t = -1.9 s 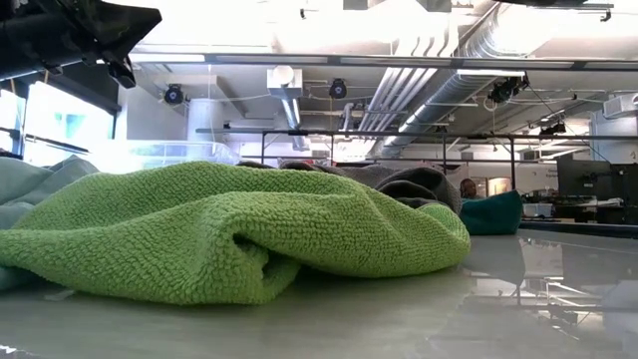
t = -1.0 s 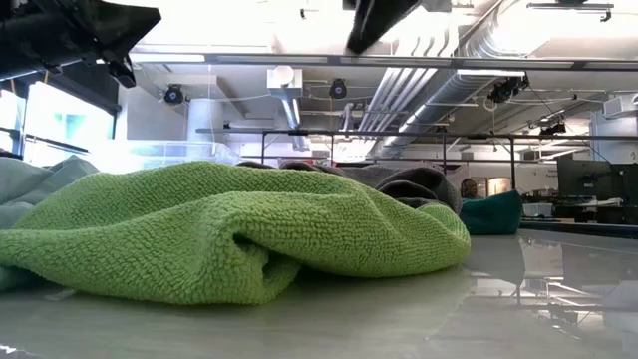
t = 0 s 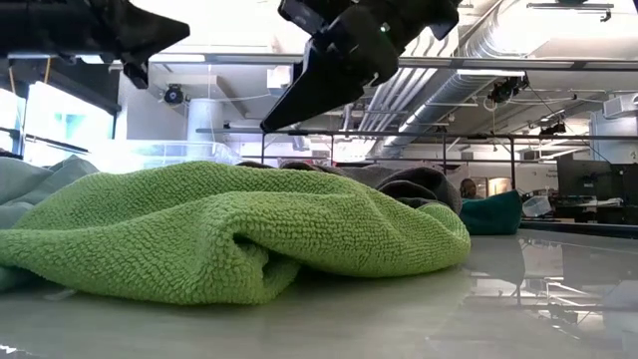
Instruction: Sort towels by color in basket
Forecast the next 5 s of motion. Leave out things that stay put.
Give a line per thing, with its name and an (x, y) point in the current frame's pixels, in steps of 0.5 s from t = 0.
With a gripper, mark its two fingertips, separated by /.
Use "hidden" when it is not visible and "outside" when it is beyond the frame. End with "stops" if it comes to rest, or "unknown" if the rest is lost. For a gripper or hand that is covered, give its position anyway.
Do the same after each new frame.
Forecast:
white towel: hidden hidden hidden hidden hidden (173, 132) (202, 52) (166, 58) (167, 120) (166, 168) (165, 188)
lime green towel: (229, 230) (229, 230) (229, 230) (229, 230) (225, 228) (189, 222) (159, 221) stops
robot's left gripper: (191, 31)/(191, 31) (222, 29)/(222, 29) (207, 127)/(208, 125) (196, 211)/(202, 216) (182, 233)/(182, 234) (195, 83)/(195, 83) outside (181, 10)/(181, 10) (195, 90)/(195, 90) (196, 120)/(200, 124) (177, 133)/(181, 135)
robot's right gripper: (269, 123)/(264, 126) (298, 168)/(287, 168) (286, 161)/(287, 159) (277, 152)/(282, 155) (275, 142)/(285, 146) stops

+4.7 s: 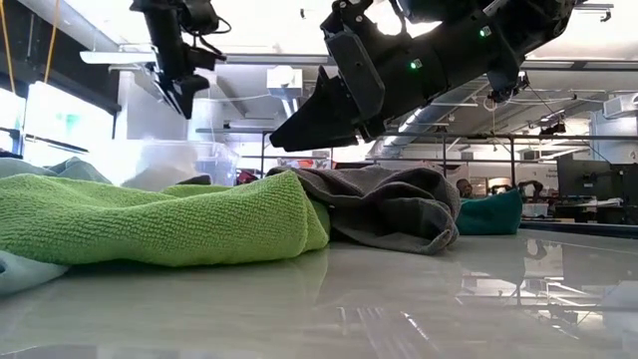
white towel: (165, 183) (165, 190) (165, 197) stops
dark gray towel: (365, 206) (365, 206) (365, 206) (366, 208) (368, 209) (370, 211) (371, 209) (366, 188) (371, 165) (429, 117) (449, 93)
robot's left gripper: (181, 113)/(187, 117) (168, 157)/(169, 158) (169, 189)/(170, 189) (188, 116)/(193, 117) (249, 87)/(251, 85) (259, 100)/(260, 98) (279, 102)/(280, 101) (282, 69)/(282, 68) (290, 66)/(292, 64) (283, 96)/(285, 96) (283, 98)/(285, 98)
robot's right gripper: (274, 139)/(285, 144) (274, 140)/(285, 145) (275, 141)/(286, 146) (279, 124)/(291, 128) (344, 145)/(352, 144) (322, 196)/(331, 192) (332, 223)/(334, 222) (338, 98)/(338, 98) (347, 67)/(347, 67) outside outside

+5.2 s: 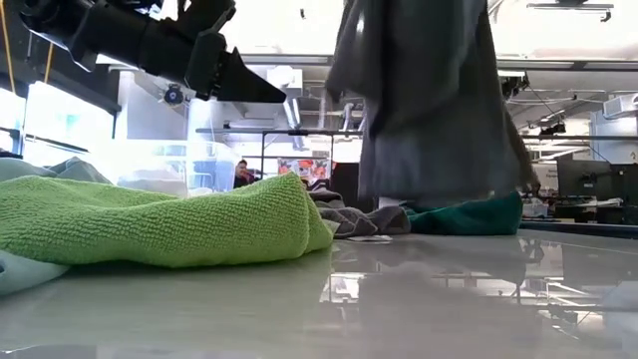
dark gray towel: (435, 98) (464, 193) (461, 197) (458, 207) (454, 217) (449, 223) (447, 221) (490, 52) hidden hidden hidden
robot's left gripper: (283, 99)/(285, 99) (282, 102)/(284, 102) (284, 100)/(286, 99) (287, 96)/(287, 95) (282, 151)/(278, 151) (326, 202)/(325, 202) (316, 172)/(316, 172) (291, 120)/(291, 121) stops
robot's right gripper: outside (434, 106)/(434, 106) (433, 55)/(421, 70) (450, 165)/(440, 168) (408, 197)/(399, 194) (390, 252)/(387, 243) (392, 226)/(392, 226) outside outside outside outside

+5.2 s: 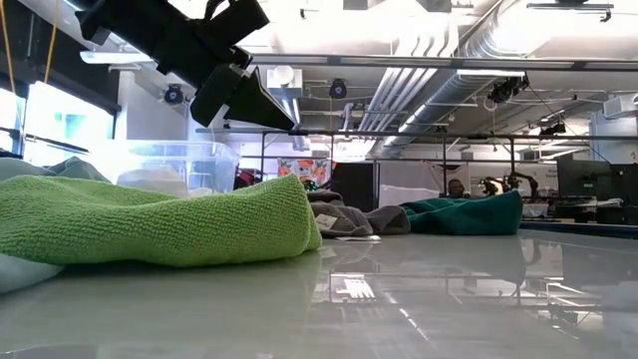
lime green towel: (159, 221) (159, 221) (159, 221) (159, 221) (159, 221) (159, 221) (159, 221) (159, 221) (159, 221) (159, 221) (174, 223)
robot's left gripper: (292, 125)/(292, 125) (292, 125)/(292, 125) (295, 122)/(295, 123) (298, 118)/(298, 118) (299, 116)/(299, 116) (299, 116)/(299, 116) (299, 117)/(299, 117) (310, 96)/(310, 96) (301, 46)/(298, 38) (254, 139)/(239, 126) (243, 232)/(224, 246)
robot's right gripper: outside outside outside outside outside (631, 64)/(628, 65) outside (606, 64)/(606, 66) (435, 119)/(435, 119) (409, 131)/(408, 132) (396, 132)/(396, 133)

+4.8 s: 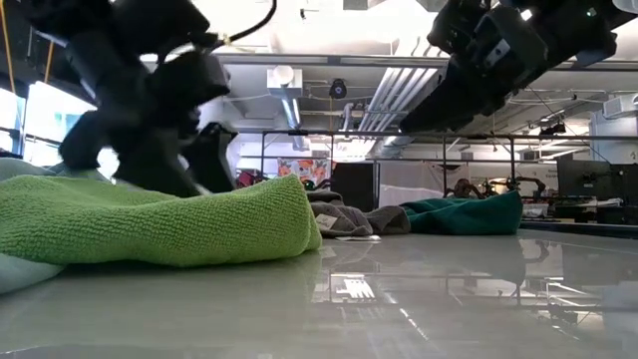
lime green towel: (159, 221) (195, 225) (254, 189) (262, 120) (253, 206) (309, 198) (305, 202) (293, 201) (272, 191) (250, 182) (205, 120)
light blue towel: (42, 219) (54, 229) (88, 232) stops
robot's left gripper: (239, 203)/(213, 213) (253, 259)/(248, 265) (259, 129)/(259, 129) (271, 68)/(271, 68) (289, 166)/(286, 167) (320, 161)/(322, 160) (327, 143)/(316, 144) (346, 202)/(347, 206) (313, 238)/(309, 245) (284, 163)/(283, 163) (215, 54)/(215, 54)
robot's right gripper: (402, 127)/(401, 129) (394, 150)/(394, 151) (387, 156)/(387, 157) (382, 149)/(382, 150) stops

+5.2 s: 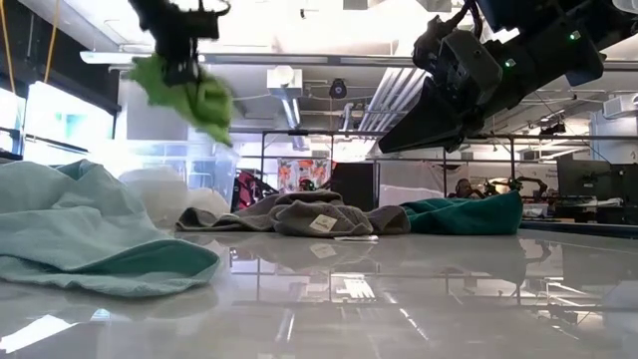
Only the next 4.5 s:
lime green towel: (187, 96) (176, 155) (169, 163) (164, 174) (164, 179) stops
gray towel with white tag: (302, 215) (302, 215) (302, 215) (302, 215) (302, 215) (302, 215) (302, 215) (302, 217) (307, 216) (318, 209)
robot's left gripper: (200, 81)/(200, 82) (189, 142)/(189, 146) (185, 126)/(192, 130) (181, 182)/(181, 182) (181, 156)/(185, 156) (201, 84)/(204, 82) (220, 68)/(221, 65) (222, 77)/(223, 75) (224, 93)/(225, 92) (216, 90)/(217, 89)
robot's right gripper: (380, 146)/(380, 147) (379, 146)/(380, 147) (379, 146)/(379, 147) (379, 146)/(379, 147) (379, 146)/(379, 147) (367, 139)/(369, 141) (310, 162)/(322, 164) (279, 204)/(296, 201) (299, 231)/(301, 230) (326, 163)/(326, 163)

